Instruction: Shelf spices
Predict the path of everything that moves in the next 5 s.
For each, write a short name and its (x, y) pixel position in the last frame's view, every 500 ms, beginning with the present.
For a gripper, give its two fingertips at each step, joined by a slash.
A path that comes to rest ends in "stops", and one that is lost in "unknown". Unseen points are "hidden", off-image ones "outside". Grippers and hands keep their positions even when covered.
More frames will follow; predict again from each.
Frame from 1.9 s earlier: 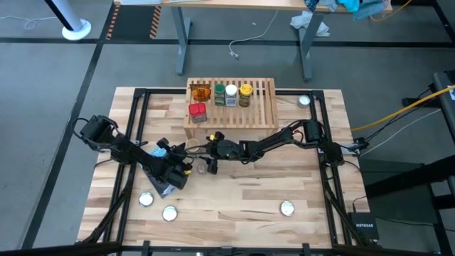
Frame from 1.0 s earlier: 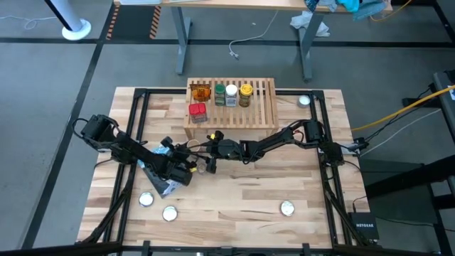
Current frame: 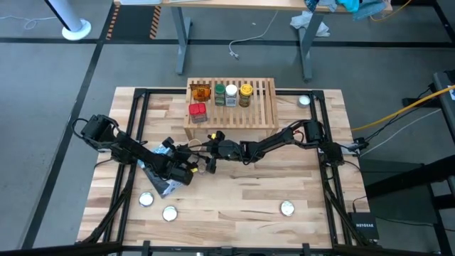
robot's left gripper: (193, 144)/(193, 144) (193, 145)/(193, 145) (197, 147)/(197, 147) (197, 147)/(197, 147) (195, 146)/(195, 146) (194, 146)/(194, 146) (184, 143)/(184, 143) (182, 143)/(182, 143) (179, 142)/(179, 142) stops
robot's right gripper: (198, 154)/(201, 143) (197, 153)/(202, 143) (196, 156)/(200, 143) (197, 158)/(200, 146) (197, 158)/(201, 147) (197, 158)/(201, 147) (196, 160)/(199, 149) (191, 162)/(193, 150) (187, 167)/(188, 154) (186, 162)/(187, 148) (189, 154)/(190, 140)

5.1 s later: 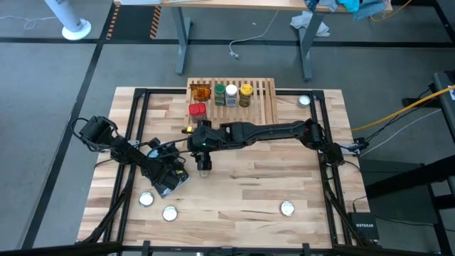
tan-lidded spice jar: hidden hidden hidden hidden hidden hidden hidden (250, 110) (256, 104) (259, 99) (259, 97)
robot's right gripper: (191, 153)/(192, 139) (198, 148)/(199, 134) (202, 149)/(203, 135) (207, 141)/(208, 126) (218, 129)/(221, 114) (236, 119)/(241, 104) (243, 119)/(249, 104) (246, 119)/(253, 106) (250, 109)/(257, 98) (253, 102)/(260, 91) (251, 102)/(258, 91)

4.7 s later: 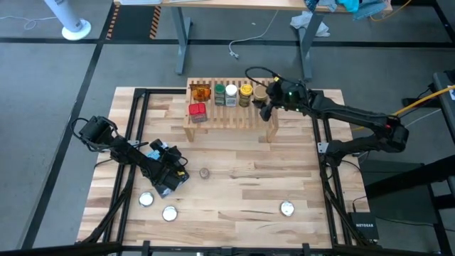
robot's left gripper: (177, 146)/(177, 146) (177, 146)/(177, 146) (177, 146)/(177, 146) (177, 146)/(177, 146) (177, 146)/(177, 146) (177, 146)/(177, 146) (177, 146)/(177, 146) (177, 147)/(177, 147) (181, 148)/(181, 148) (189, 148)/(189, 148) (187, 143)/(187, 143)
robot's right gripper: (253, 101)/(259, 91) (251, 102)/(258, 91) (251, 103)/(257, 92) (251, 104)/(260, 90) (257, 103)/(266, 88) (264, 120)/(268, 102) (259, 150)/(260, 128) (247, 172)/(248, 149) (248, 167)/(253, 144) stops

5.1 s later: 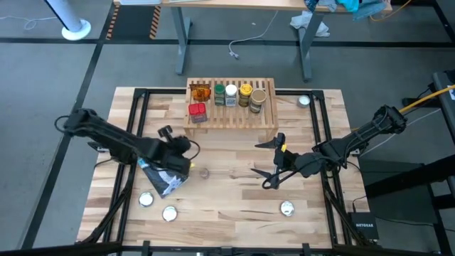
robot's left gripper: (185, 141)/(185, 141) (169, 151)/(169, 151) (177, 171)/(177, 171) (186, 174)/(187, 178) (191, 172)/(193, 178) (196, 172)/(198, 178) (199, 170)/(201, 176) stops
robot's right gripper: (251, 169)/(255, 146) (252, 170)/(256, 148) (253, 170)/(257, 148) (253, 170)/(257, 148) (255, 168)/(260, 148) (259, 170)/(263, 151) (261, 171)/(264, 154) (261, 173)/(264, 155) (262, 177)/(263, 159) stops

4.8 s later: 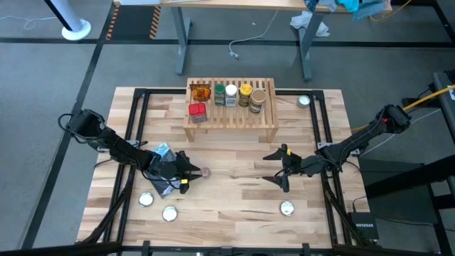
robot's left gripper: (201, 170)/(202, 176) (201, 171)/(202, 176) (200, 166)/(202, 171) (201, 170)/(202, 175) (201, 165)/(203, 171) (202, 165)/(203, 171) (204, 169)/(204, 175) (202, 167)/(202, 171) (204, 160)/(205, 163) (205, 164)/(205, 167) (204, 166)/(204, 169)

